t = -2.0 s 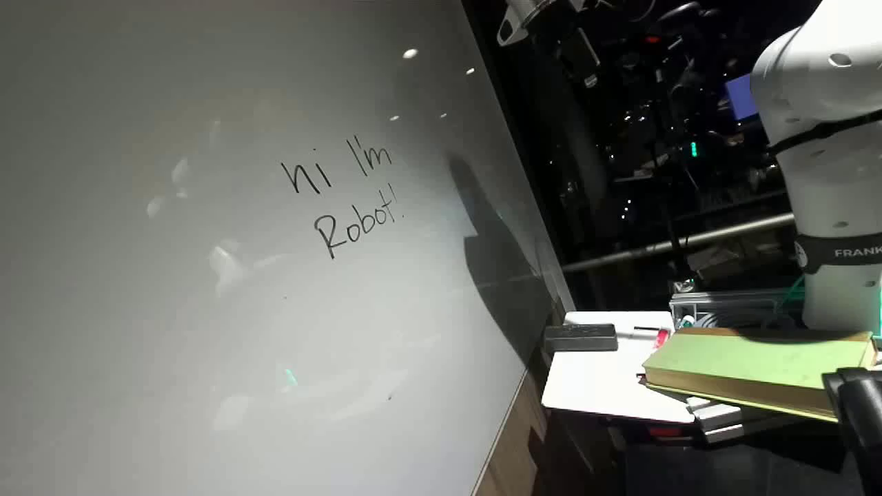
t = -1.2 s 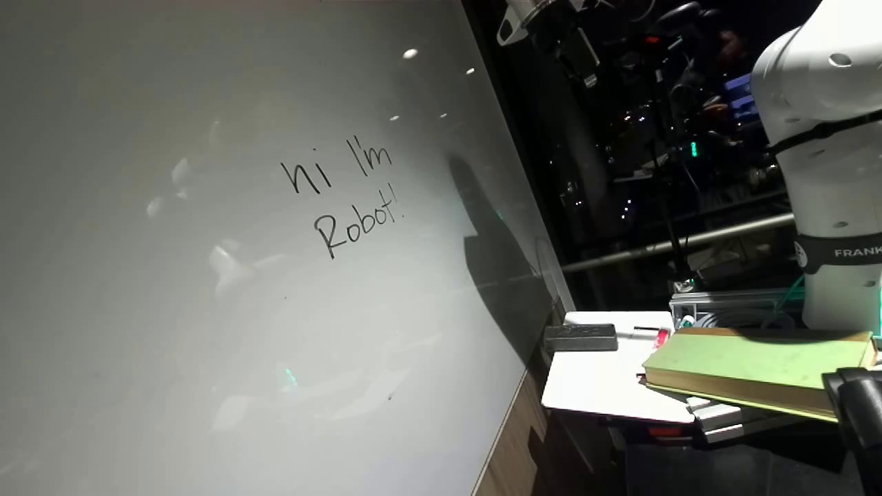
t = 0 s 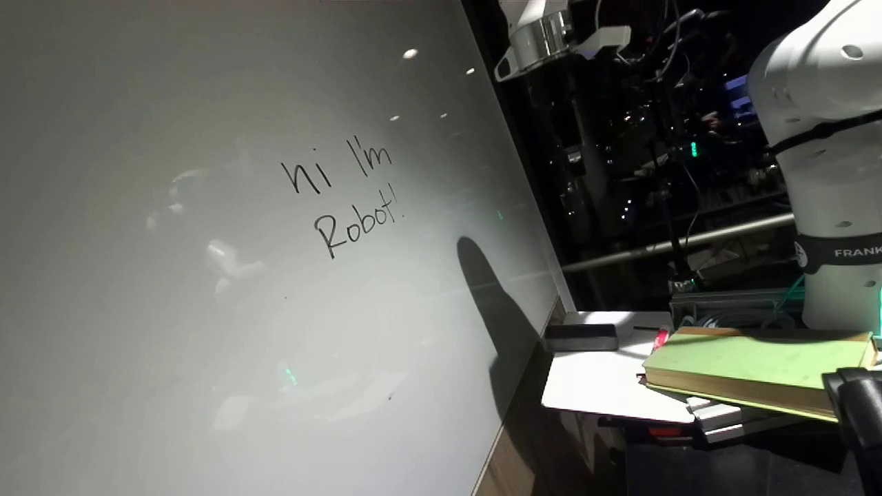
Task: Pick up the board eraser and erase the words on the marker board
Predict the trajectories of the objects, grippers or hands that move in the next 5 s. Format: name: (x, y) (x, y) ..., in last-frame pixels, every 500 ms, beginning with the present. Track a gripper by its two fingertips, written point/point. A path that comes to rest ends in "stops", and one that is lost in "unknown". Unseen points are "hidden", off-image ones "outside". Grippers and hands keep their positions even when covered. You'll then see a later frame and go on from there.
black board eraser: (580, 338) (580, 338) (580, 338) (580, 338) (580, 338) (580, 338) (580, 338) (580, 338) (580, 338) (575, 332) (540, 299)
gripper: (573, 166)/(578, 175) (556, 194)/(557, 211) (556, 233)/(558, 254) (566, 274)/(571, 299) (583, 308)/(592, 336) (582, 320)/(590, 348) (555, 309)/(562, 337) (567, 312)/(574, 340) (577, 323)/(583, 345) (579, 326)/(583, 343) (542, 294)/(543, 309)

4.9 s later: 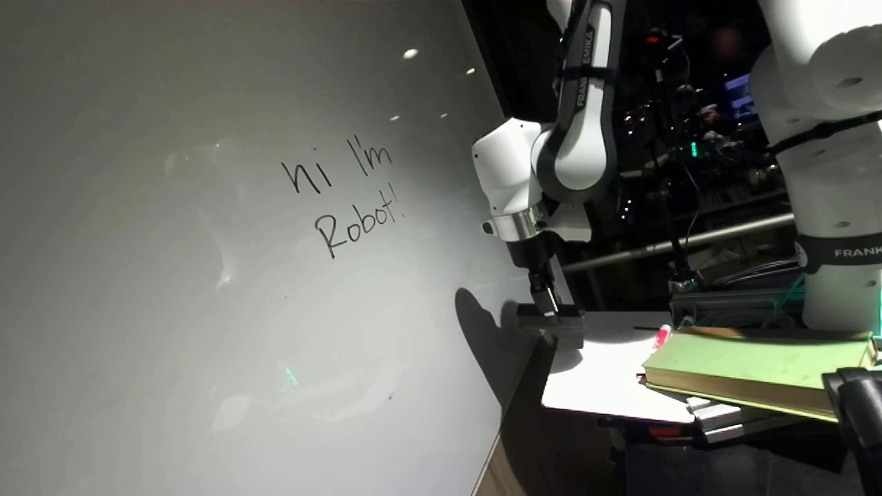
black board eraser: (550, 317) (511, 248) (483, 215) (468, 210) (458, 215) (447, 219) (437, 223) (425, 215) (413, 201) (401, 187) (380, 197)
gripper: (552, 308)/(553, 323) (515, 241)/(513, 254) (484, 196)/(479, 208) (479, 202)/(472, 215) (459, 214)/(449, 227) (448, 214)/(438, 226) (447, 214)/(436, 225) (435, 223)/(425, 235) (435, 221)/(425, 232) (414, 184)/(401, 193) (411, 178)/(397, 187)

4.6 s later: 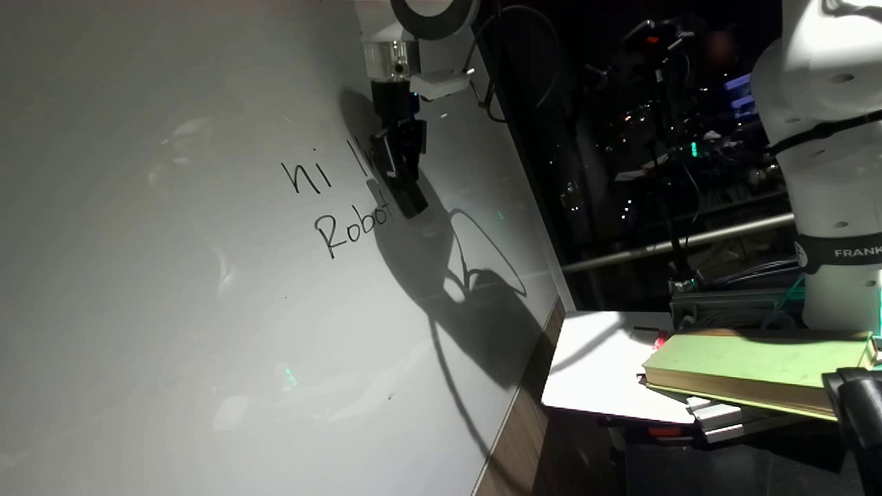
black board eraser: (398, 185) (376, 200) (353, 216) (325, 234) (276, 263) (302, 259) (364, 225) (385, 181) (407, 138) (404, 141) (402, 145)
gripper: (412, 179)/(399, 188) (410, 178)/(396, 187) (387, 196)/(371, 206) (339, 232)/(317, 244) (300, 260)/(274, 275) (323, 257)/(300, 272) (381, 223)/(366, 234) (426, 194)/(416, 202) (417, 137)/(407, 140) (416, 128)/(407, 130) (415, 147)/(407, 151)

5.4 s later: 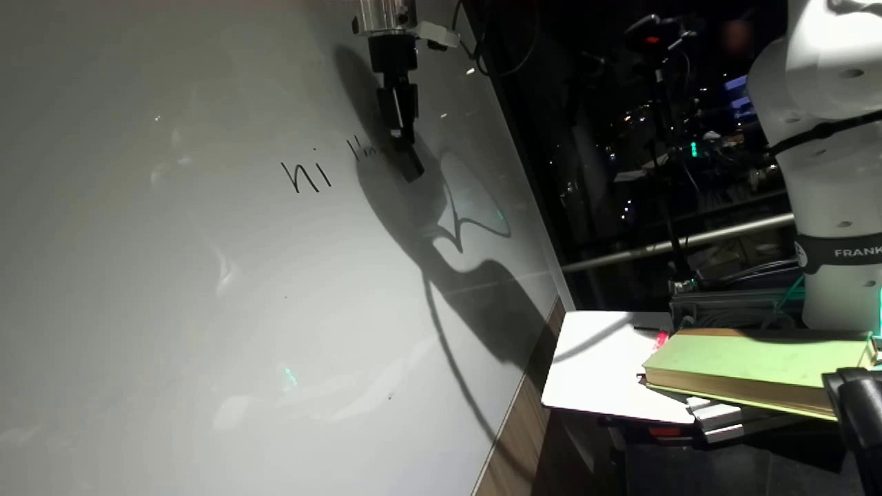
black board eraser: (400, 147) (393, 143) (374, 140) (343, 147) (299, 162) (268, 173) (286, 169) (305, 164) (333, 153) (380, 143) (408, 145)
gripper: (409, 144)/(402, 150) (405, 143)/(397, 149) (386, 137)/(377, 143) (357, 145)/(345, 151) (311, 157)/(293, 163) (286, 173)/(266, 182) (304, 173)/(286, 183) (318, 159)/(301, 168) (348, 150)/(334, 159) (397, 138)/(386, 147) (409, 133)/(399, 142)

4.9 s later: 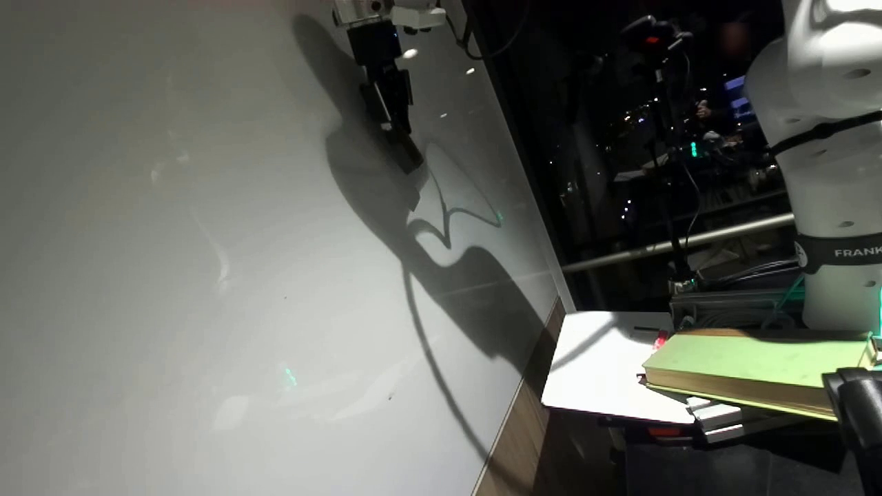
black board eraser: (395, 139) (487, 185) (572, 240) (582, 269) (583, 298) (598, 330) (599, 337) (598, 343) stops
gripper: (406, 134)/(396, 142) (484, 167)/(483, 179) (574, 229)/(578, 244) (586, 257)/(588, 271) (585, 287)/(586, 303) (601, 317)/(603, 336) (602, 318)/(603, 337) (597, 314)/(598, 339) (591, 311)/(591, 344) (580, 316)/(580, 348) (571, 326)/(572, 349)

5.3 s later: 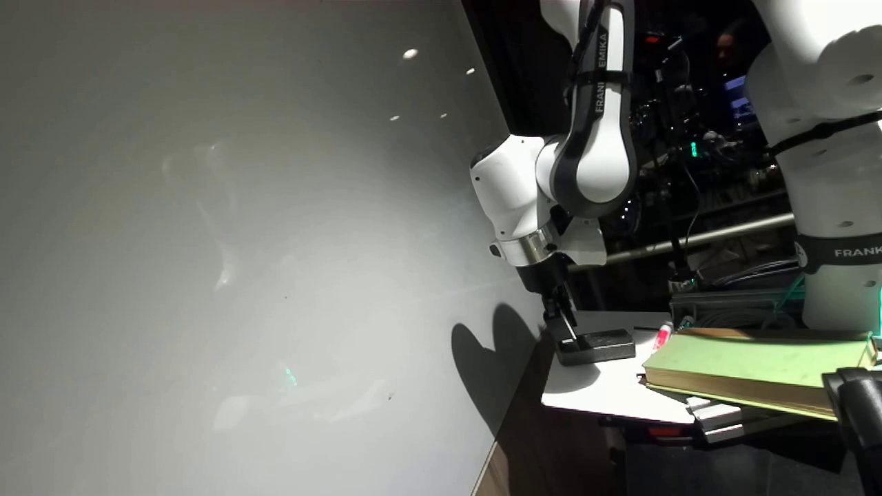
black board eraser: (597, 347) (597, 347) (588, 344) (578, 341) (574, 331) (574, 331) (576, 336) stops
gripper: (570, 327)/(572, 348) (572, 325)/(578, 357) (573, 341)/(579, 365) (558, 339)/(561, 359) (554, 322)/(552, 339) (554, 321)/(548, 338) (558, 324)/(552, 342) (561, 322)/(553, 344) (555, 314)/(545, 343) (530, 274)/(524, 297) (507, 213)/(501, 220)

